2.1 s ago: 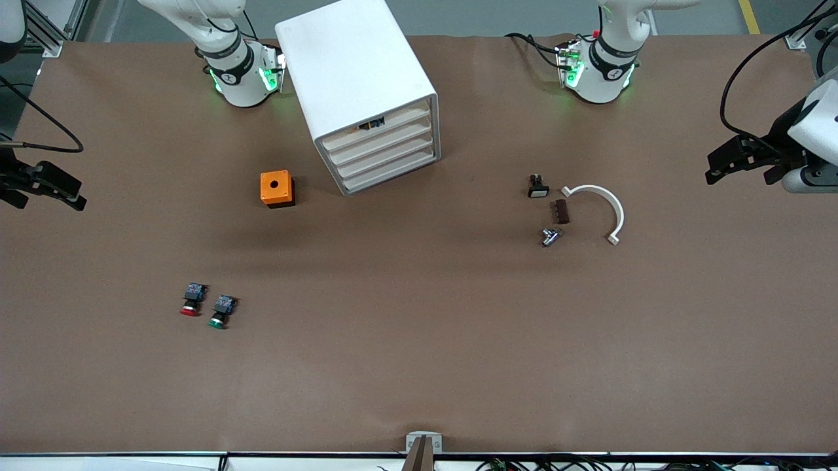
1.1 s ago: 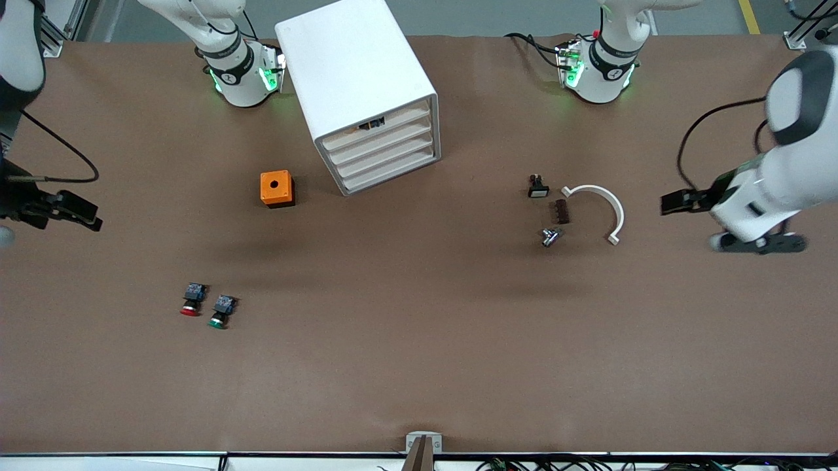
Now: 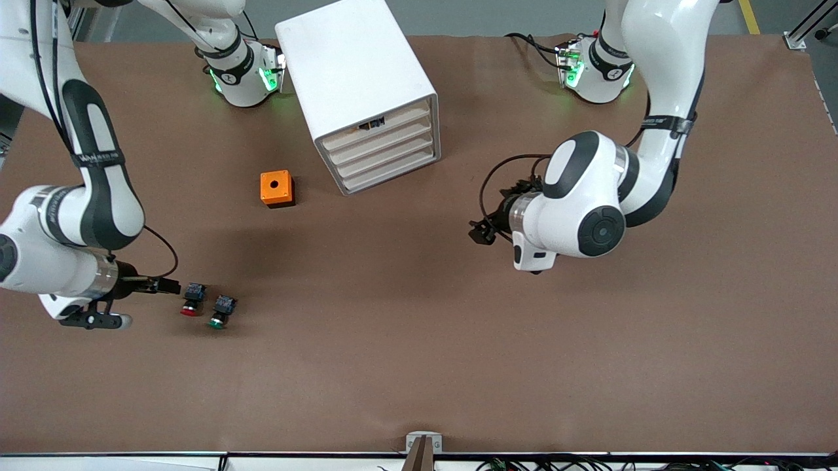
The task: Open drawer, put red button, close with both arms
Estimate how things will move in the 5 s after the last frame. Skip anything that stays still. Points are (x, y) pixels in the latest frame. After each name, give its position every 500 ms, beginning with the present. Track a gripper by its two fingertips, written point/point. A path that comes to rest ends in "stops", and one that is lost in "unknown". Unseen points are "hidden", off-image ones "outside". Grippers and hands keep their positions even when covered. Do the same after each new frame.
red push button: (194, 300) (194, 300) (194, 300) (186, 302) (176, 303) (178, 287) (200, 265) (246, 237) (292, 210) (343, 192) (378, 181)
white cabinet drawer: (367, 120) (367, 120) (367, 120) (367, 120) (367, 120) (367, 120) (369, 124) (376, 138) (383, 152) (389, 162) (389, 162)
robot's left gripper: (473, 224)/(501, 195) (439, 201)/(452, 164) (423, 169)/(427, 138) (419, 155)/(419, 138) (413, 141)/(412, 127) (406, 126)/(406, 118) (405, 125)/(405, 121) (412, 138)/(411, 134) (427, 166)/(427, 162) (432, 174)/(432, 168) (427, 189)/(436, 163)
robot's right gripper: (140, 287)/(176, 289) (175, 291)/(205, 294) (187, 290)/(206, 292) (189, 292)/(202, 294) (172, 294)/(186, 296) (177, 274)/(192, 277) (200, 250)/(216, 257) (238, 218)/(252, 230) (301, 192)/(312, 207) (356, 179)/(364, 194) (390, 169)/(396, 183)

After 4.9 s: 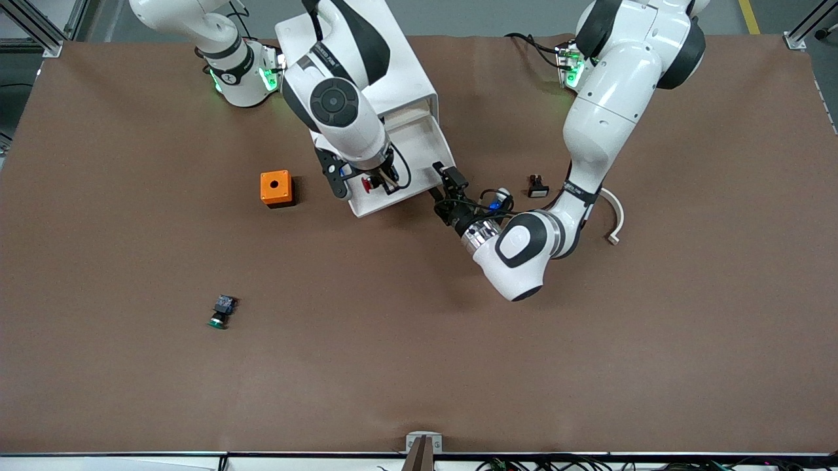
red push button: (377, 181) (384, 184) (391, 188) (392, 188) (392, 188) (392, 188) hidden hidden hidden hidden (369, 144)
white cabinet drawer: (389, 162) (389, 162) (389, 162) (389, 162) (389, 162) (389, 162) (389, 162) (377, 141) (371, 129) (368, 123) (367, 120)
robot's left gripper: (429, 185)/(434, 163) (432, 206)/(453, 177) (443, 237)/(470, 212) (440, 270)/(470, 247) (430, 268)/(463, 251) (404, 241)/(439, 228) (388, 219)/(423, 208) (380, 187)/(413, 174) (372, 169)/(403, 154) (367, 162)/(397, 144) (370, 170)/(401, 152)
robot's right gripper: (385, 169)/(392, 183) (400, 172)/(405, 186) (392, 168)/(403, 199) (337, 194)/(358, 226) (224, 229)/(253, 257) (136, 247)/(173, 264) (49, 244)/(98, 246) (36, 228)/(89, 227) (37, 225)/(90, 224) (28, 218)/(82, 219) (28, 203)/(80, 208)

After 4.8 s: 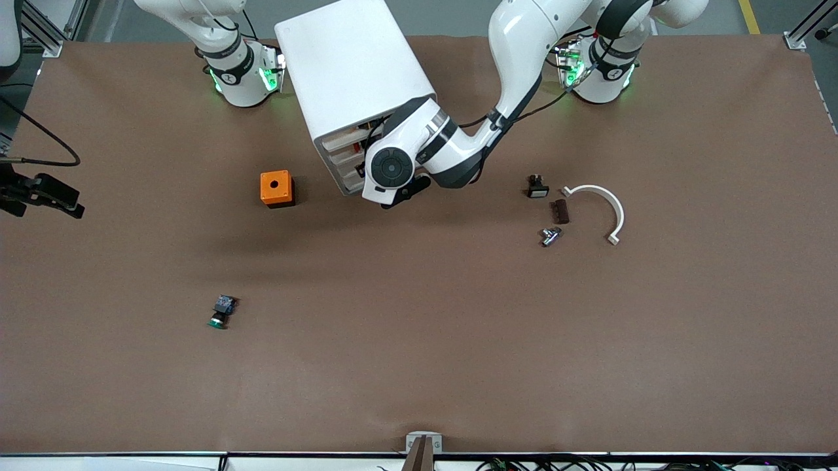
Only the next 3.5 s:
robot's left gripper: (367, 162)/(397, 145) (386, 197)/(418, 178) (474, 218)/(514, 200) (611, 207)/(660, 199) (680, 210)/(730, 208) (651, 245)/(698, 245) (682, 236)/(732, 234) (696, 211)/(750, 208)

